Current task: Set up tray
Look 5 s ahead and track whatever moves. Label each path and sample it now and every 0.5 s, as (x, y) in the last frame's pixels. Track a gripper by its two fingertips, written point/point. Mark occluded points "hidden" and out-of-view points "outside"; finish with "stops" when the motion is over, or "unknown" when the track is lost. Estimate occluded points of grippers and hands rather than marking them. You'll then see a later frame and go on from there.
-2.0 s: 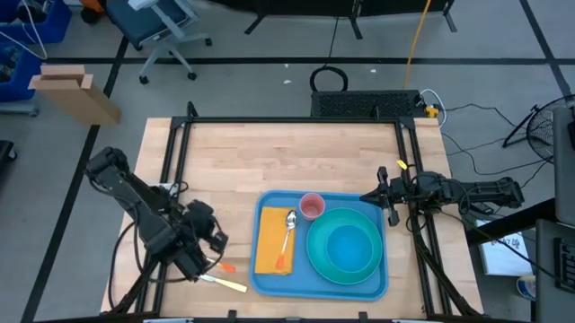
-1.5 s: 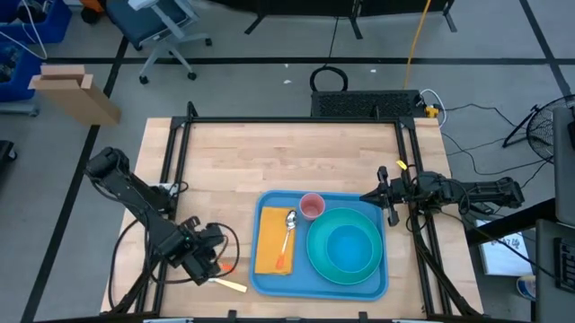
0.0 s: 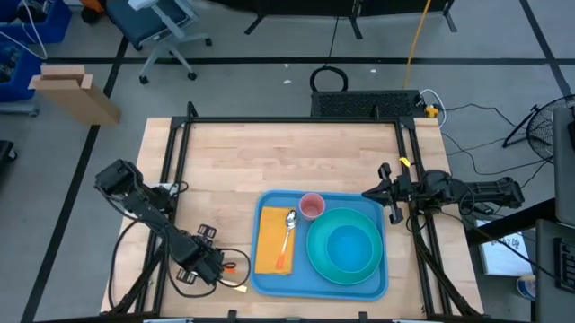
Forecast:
orange-handled fork: (208, 259) (209, 259) (209, 259) (230, 246) (265, 235) (274, 238) (277, 245) (278, 240) stops
robot's left gripper: (203, 250)/(198, 261) (206, 252)/(201, 263) (207, 258)/(207, 259) (221, 246)/(220, 247) (270, 223)/(269, 223) (280, 240)/(280, 239) (277, 244)/(277, 244) (276, 238)/(274, 237) (284, 233)/(274, 235) (255, 265)/(248, 274) (234, 269)/(232, 281)

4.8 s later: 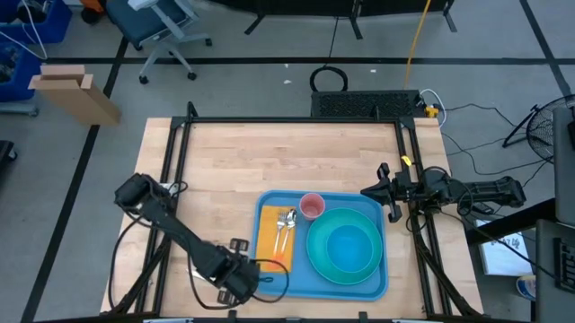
cream-handled knife: (217, 281) (217, 281) (217, 281) (220, 281) (238, 266) (261, 240) (271, 238) stops
robot's left gripper: (244, 269)/(241, 279) (226, 277)/(223, 295) (223, 275)/(220, 289) (223, 282)/(222, 285) (241, 277)/(238, 279) (263, 235)/(260, 235) (270, 244)/(268, 244) (268, 246)/(266, 246) (273, 245)/(265, 245) (269, 240)/(258, 241) (267, 248)/(267, 248)

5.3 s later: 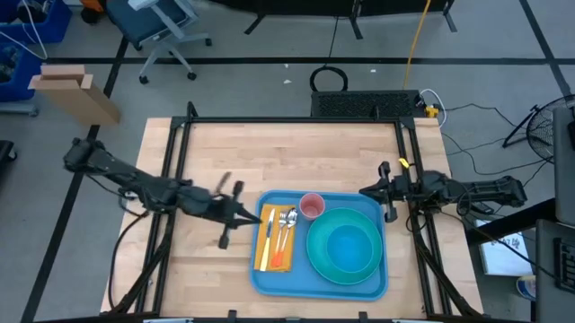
robot's left gripper: (264, 223)/(264, 223) (240, 211)/(240, 211) (229, 190)/(229, 190) (230, 189)/(230, 189) (228, 190)/(228, 190) (229, 190)/(229, 190) (230, 195)/(230, 197) stops

